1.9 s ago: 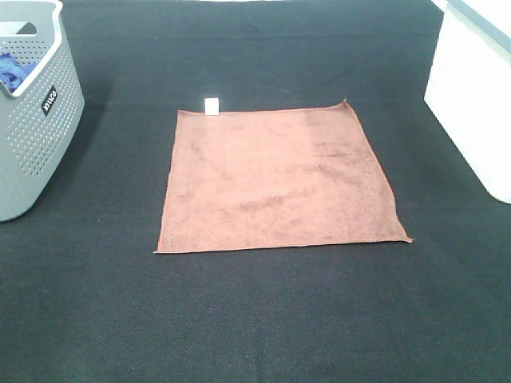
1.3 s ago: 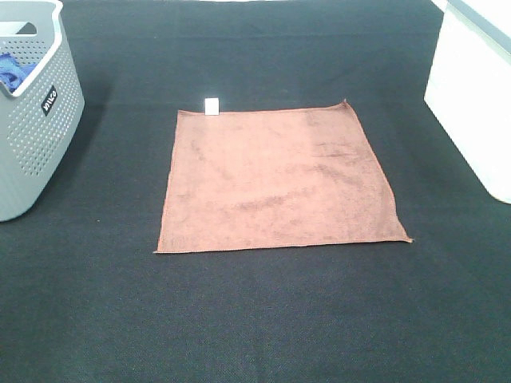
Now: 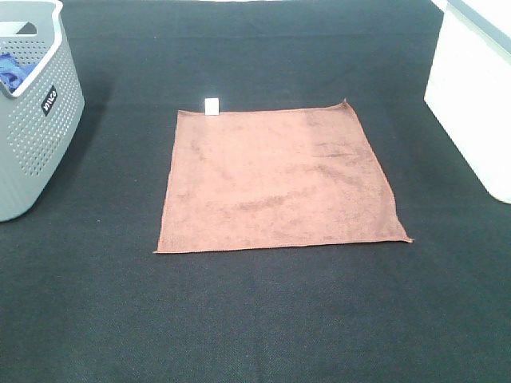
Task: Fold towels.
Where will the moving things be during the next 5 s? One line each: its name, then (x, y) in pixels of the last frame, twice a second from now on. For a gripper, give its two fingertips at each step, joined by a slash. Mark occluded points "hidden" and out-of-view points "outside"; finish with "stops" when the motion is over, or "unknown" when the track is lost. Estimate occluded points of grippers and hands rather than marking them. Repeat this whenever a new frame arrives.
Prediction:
left gripper: outside outside outside outside outside (81, 191)/(36, 217) (114, 202)/(75, 227) (148, 214)/(114, 236) (184, 212)/(148, 233) (198, 211)/(166, 233) (199, 217)/(180, 232)
right gripper: outside outside outside outside outside (447, 152)/(488, 155) (411, 177)/(453, 186) (375, 202)/(418, 217) (379, 195)/(421, 213) (373, 201)/(413, 218) (367, 206)/(392, 217)

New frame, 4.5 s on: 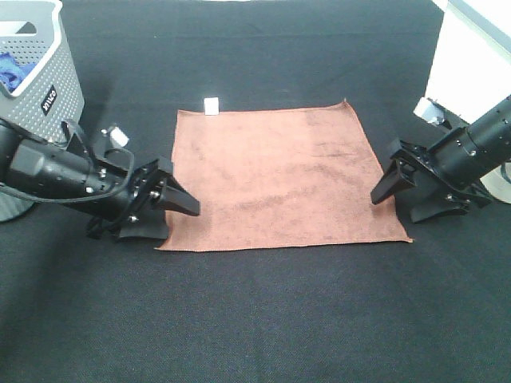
orange towel: (276, 180) (276, 180) (276, 180) (274, 186) (266, 205) (262, 204) (264, 173) (265, 160) (264, 164) stops
left gripper: (199, 211)/(168, 233) (199, 217)/(180, 231) (199, 223)/(193, 230) (185, 235)/(182, 240) (162, 262)/(158, 267) (159, 243)/(156, 248) (164, 166)/(161, 171) (175, 133)/(172, 138) (183, 142)/(174, 149) (192, 149)/(152, 166) (185, 162)/(152, 180)
right gripper: (373, 201)/(413, 219) (366, 206)/(390, 216) (359, 211)/(368, 214) (359, 217)/(365, 220) (365, 243)/(370, 246) (360, 226)/(366, 229) (349, 145)/(353, 148) (338, 127)/(343, 131) (336, 133)/(347, 139) (340, 132)/(380, 147) (349, 142)/(394, 156)

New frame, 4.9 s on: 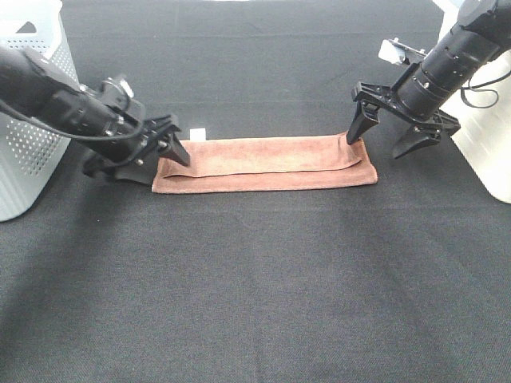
orange towel: (264, 164) (251, 164) (237, 164) (231, 165) (261, 164) (271, 165) stops
left gripper: (188, 163)/(153, 182) (166, 157)/(142, 170) (143, 152)/(130, 157) (138, 142)/(132, 142) (242, 124)/(235, 125) (307, 130)/(288, 141) (315, 105)/(279, 122) (273, 86)/(234, 99) (211, 93)/(175, 105) (209, 96)/(174, 107) (208, 97)/(173, 109)
right gripper: (349, 142)/(394, 156) (349, 142)/(394, 156) (349, 142)/(394, 156) (349, 142)/(394, 156) (349, 142)/(394, 156) (349, 143)/(394, 156) (333, 126)/(376, 146) (291, 116)/(330, 141) (235, 130)/(267, 152) (284, 136)/(319, 157) (315, 134)/(352, 156)

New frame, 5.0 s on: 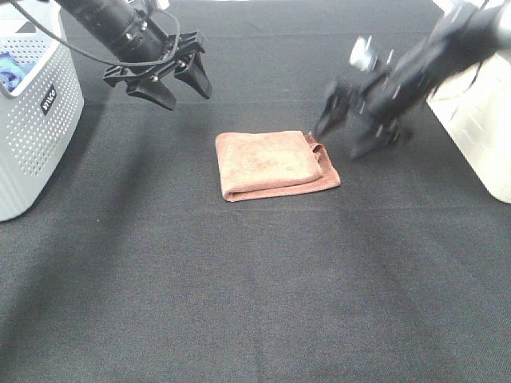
right gripper: (315, 134)/(352, 156) (350, 88)/(397, 102) (410, 22)/(475, 30) outside outside outside outside outside outside outside outside

